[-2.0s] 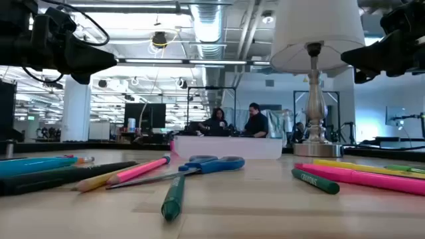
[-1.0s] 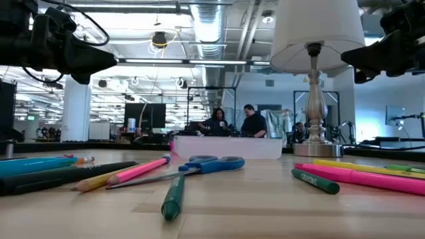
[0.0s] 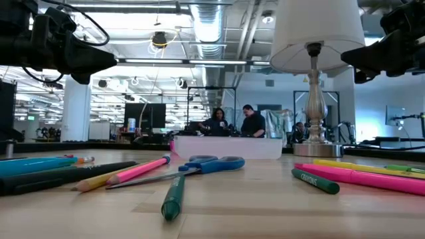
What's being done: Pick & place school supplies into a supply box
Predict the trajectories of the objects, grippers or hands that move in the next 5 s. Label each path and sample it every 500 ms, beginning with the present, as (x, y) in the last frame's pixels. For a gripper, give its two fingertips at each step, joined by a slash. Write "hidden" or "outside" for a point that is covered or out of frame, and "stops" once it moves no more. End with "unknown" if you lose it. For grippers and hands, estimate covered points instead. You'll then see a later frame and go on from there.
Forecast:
robot's left gripper: (116, 62)/(113, 58) (116, 62)/(113, 57) (116, 62)/(113, 58) (107, 10)/(104, 5) outside outside (127, 69)/(125, 64) (45, 108)/(48, 104) outside outside outside
robot's right gripper: (342, 59)/(342, 59) (341, 60)/(341, 60) (341, 55)/(341, 55) (343, 14)/(343, 14) outside outside (276, 9)/(276, 9) (263, 39)/(263, 39) (258, 40)/(258, 40) stops

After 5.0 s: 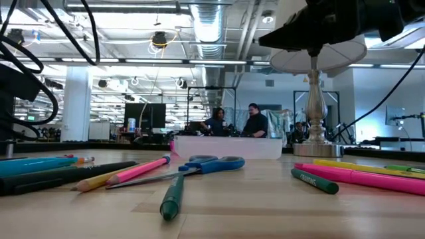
red pen: hidden hidden hidden hidden hidden (71, 130) (162, 105) (203, 117) (207, 130) hidden hidden
robot's left gripper: outside outside outside outside outside (75, 130)/(74, 130) (189, 87)/(189, 87) (206, 123)/(206, 123) (209, 121)/(211, 123) (192, 102)/(190, 103) (174, 105)/(173, 110)
robot's right gripper: (259, 43)/(259, 43) (260, 45)/(260, 45) (260, 45)/(260, 45) (260, 46)/(260, 46) (260, 46)/(260, 46) (260, 46)/(260, 46) (261, 49)/(261, 49) (266, 63)/(266, 63) (271, 72)/(271, 72) (308, 100)/(308, 100) (396, 117)/(396, 117)

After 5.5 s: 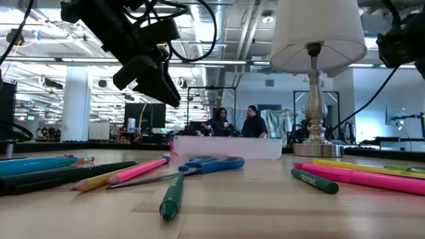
gray pen: hidden hidden hidden hidden hidden hidden (354, 124) (272, 102) (242, 122) hidden hidden
robot's left gripper: (181, 99)/(179, 104) (184, 96)/(182, 102) (190, 89)/(189, 94) (190, 89)/(189, 94) (189, 89)/(189, 94) (189, 89)/(189, 94) (181, 86)/(181, 90) (151, 92)/(151, 95) (138, 92)/(136, 94) (130, 95)/(128, 97) (101, 105)/(99, 102)
robot's right gripper: outside outside outside outside outside outside (357, 131)/(357, 130) (249, 94)/(249, 94) (228, 116)/(228, 115) (227, 121)/(228, 119) (230, 115)/(231, 112)

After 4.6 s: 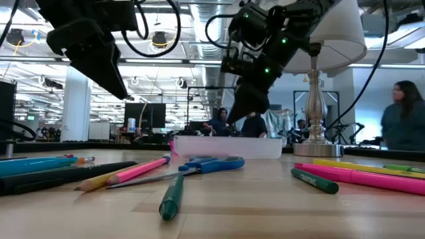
black pen: (8, 159) (8, 159) (8, 159) (7, 159) (4, 159) (4, 158) (6, 154) (8, 150) (46, 108) (178, 96) (212, 104)
robot's left gripper: (127, 97)/(125, 98) (90, 105)/(88, 101) (22, 138)/(22, 135) (2, 153)/(4, 153) outside outside outside outside (71, 107)/(70, 108) (193, 91)/(193, 92) (224, 98)/(225, 98)
robot's right gripper: (227, 122)/(228, 119) (233, 110)/(234, 107) (257, 67)/(257, 66) (277, 44)/(276, 45) (275, 50)/(274, 51) (275, 50)/(274, 51) (275, 50)/(274, 51) (275, 50)/(274, 51) (275, 50)/(274, 51) (279, 50)/(277, 52) (286, 47)/(283, 49)

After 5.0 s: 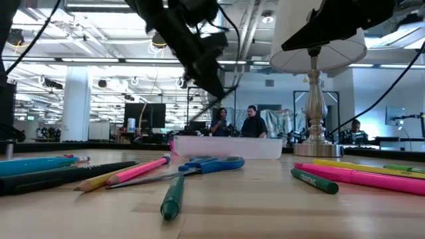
black pen: (212, 104) (216, 121) hidden hidden hidden hidden hidden hidden hidden hidden hidden
light green pen: (409, 169) (409, 169) (409, 169) (409, 169) (409, 169) (409, 169) (409, 169) (408, 169) (407, 169) (406, 169) (397, 162)
robot's left gripper: (224, 98)/(225, 98) (222, 115)/(223, 115) (216, 106)/(218, 107) (171, 94)/(169, 97) (168, 84)/(168, 89) (169, 82)/(169, 87) (169, 81)/(169, 87) (169, 82)/(169, 88) (168, 86)/(167, 91) (166, 89)/(165, 93) (158, 93)/(157, 97)
robot's right gripper: (286, 47)/(283, 49) (286, 47)/(283, 49) (288, 51)/(286, 55) (325, 96)/(327, 101) (359, 134)/(362, 139) (403, 151)/(409, 154) outside outside outside outside outside

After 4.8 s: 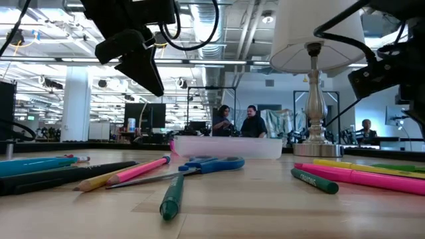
light green pen: (406, 169) (387, 157) (380, 164) (379, 164) (378, 164) (378, 164) (377, 164) (371, 160) (355, 149) (281, 110) (244, 111)
robot's left gripper: (162, 91)/(161, 95) (145, 94)/(144, 99) (120, 78)/(118, 83) (109, 71)/(106, 75) (108, 71)/(106, 75) (108, 71)/(106, 75) (108, 71)/(107, 75) (108, 71)/(106, 75) (105, 70)/(102, 74) (101, 68)/(98, 72) (101, 68)/(98, 72)
robot's right gripper: outside (389, 149)/(389, 149) (327, 126)/(327, 126) (357, 146)/(350, 142) (374, 161)/(361, 155) (375, 170)/(365, 166) (372, 172)/(371, 172) (370, 172)/(370, 172) (351, 150)/(351, 150) (276, 103)/(276, 103) (237, 112)/(237, 112)

